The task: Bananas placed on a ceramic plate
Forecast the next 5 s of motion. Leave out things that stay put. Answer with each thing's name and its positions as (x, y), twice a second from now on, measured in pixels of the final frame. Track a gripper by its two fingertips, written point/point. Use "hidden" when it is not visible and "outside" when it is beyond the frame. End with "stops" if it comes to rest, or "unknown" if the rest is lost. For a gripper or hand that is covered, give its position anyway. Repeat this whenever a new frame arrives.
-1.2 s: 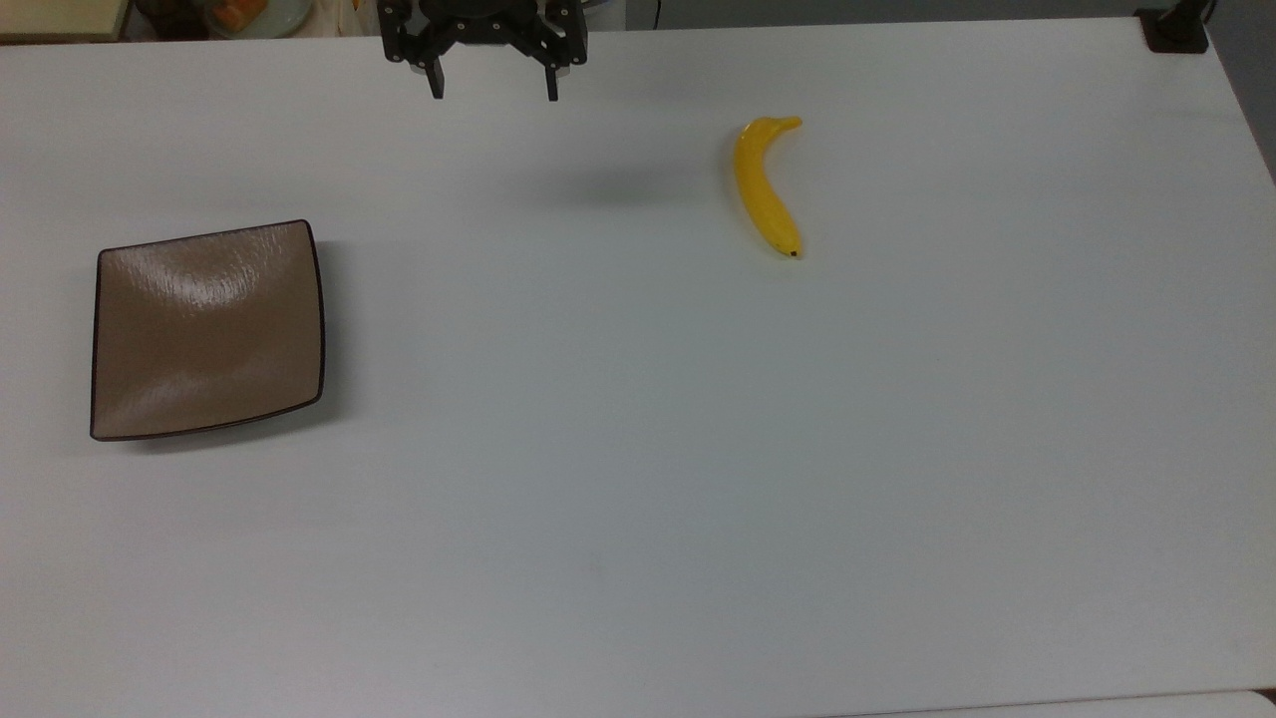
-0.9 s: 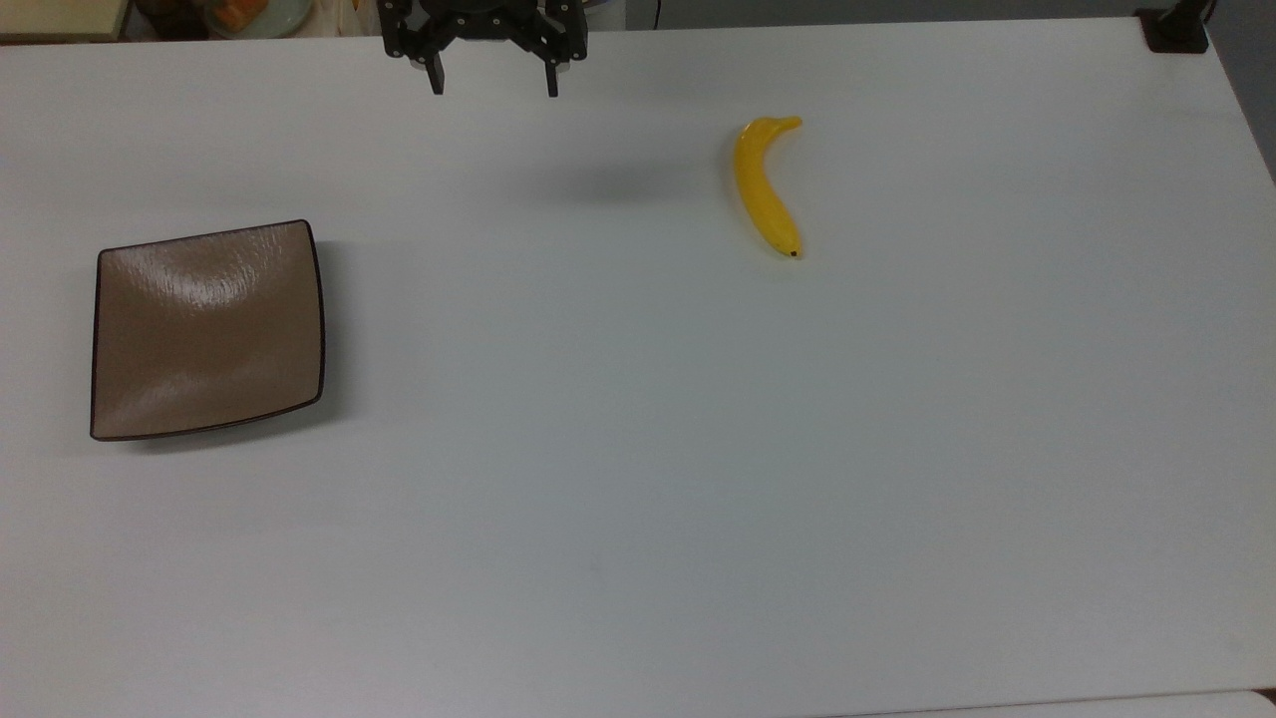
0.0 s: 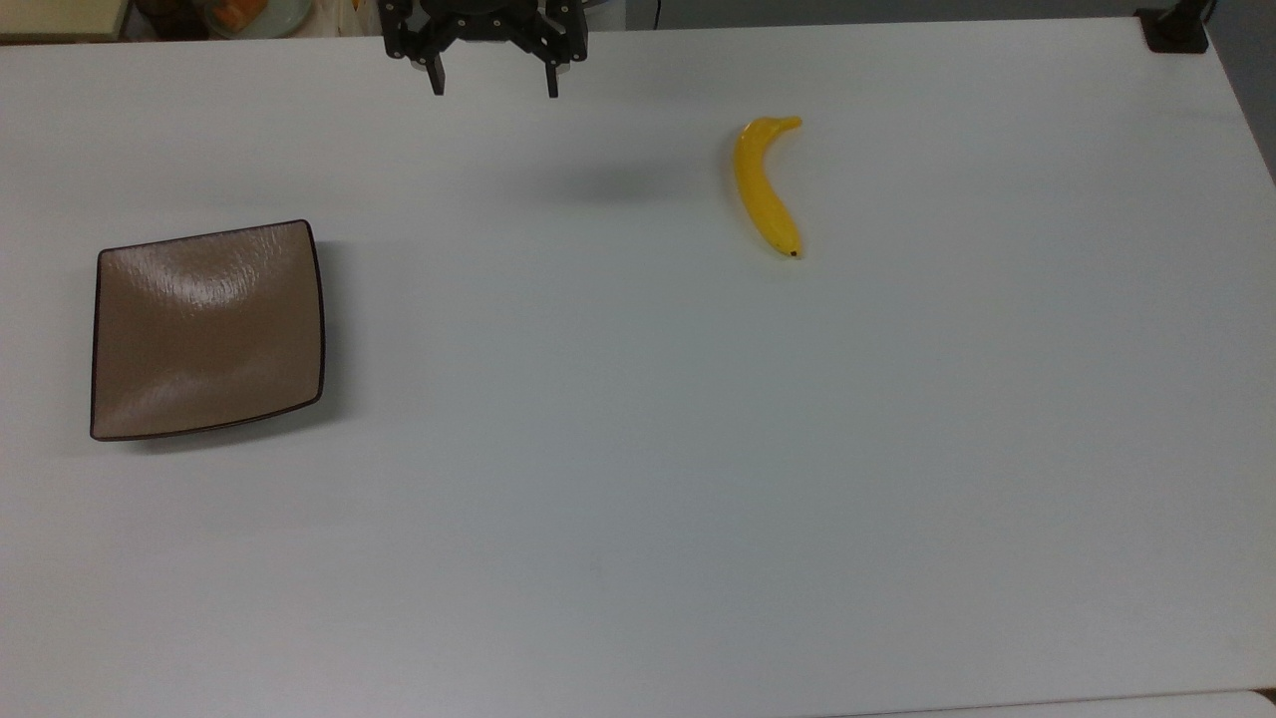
yellow banana: (760, 185) (760, 185) (760, 185) (760, 185) (760, 185) (760, 185) (760, 185) (761, 185) (763, 188) (742, 197) (661, 209)
gripper: (444, 88)/(547, 90) (469, 98)/(568, 99) (567, 107)/(659, 104) (636, 142)/(723, 131) (683, 159)/(765, 143) (719, 187)/(797, 170) (727, 181)/(802, 163) (735, 194)/(788, 181) (749, 193)/(773, 187) (736, 204)/(761, 199) (650, 222)/(678, 220)

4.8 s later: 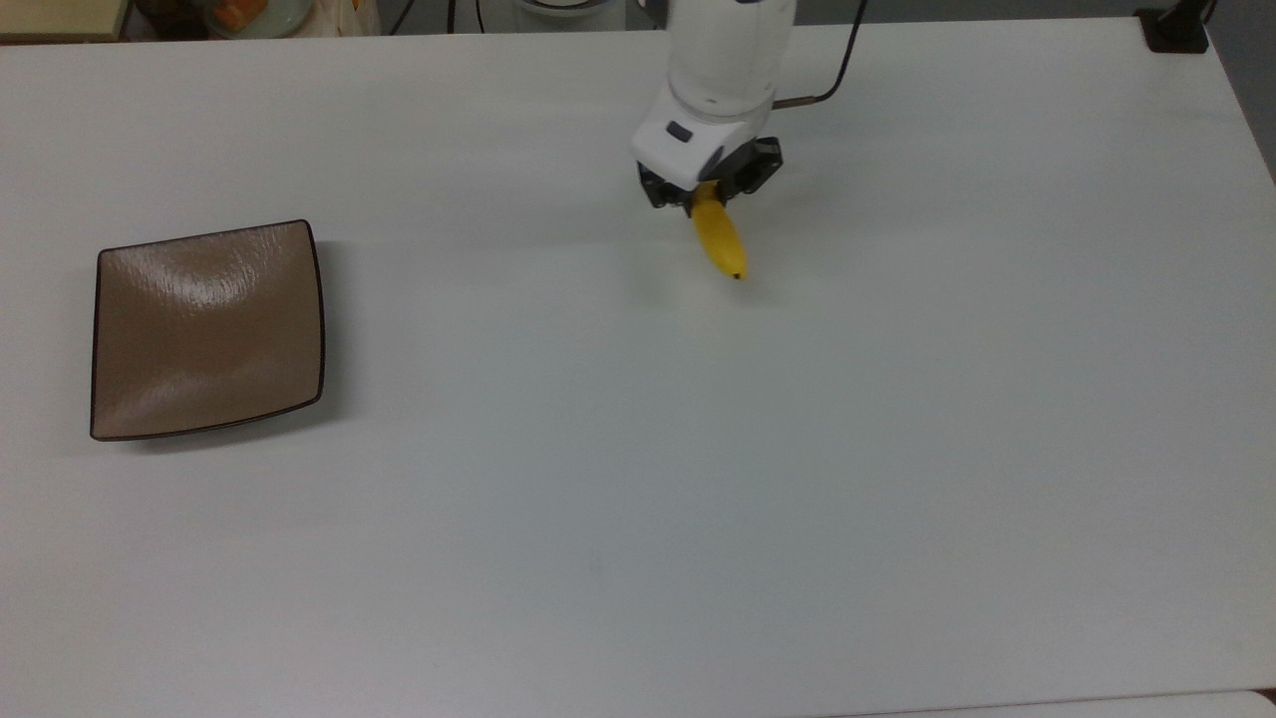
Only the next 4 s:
yellow banana: (712, 203) (570, 220) (413, 223) (275, 238) (227, 287) (230, 328) (234, 329) (222, 323) (219, 321)
gripper: (688, 213)/(715, 210) (555, 237)/(585, 239) (385, 233)/(418, 239) (251, 247)/(282, 255) (191, 271)/(247, 287) (183, 265)/(281, 285) (273, 224)/(370, 244) (383, 145)/(485, 156) (419, 101)/(519, 107)

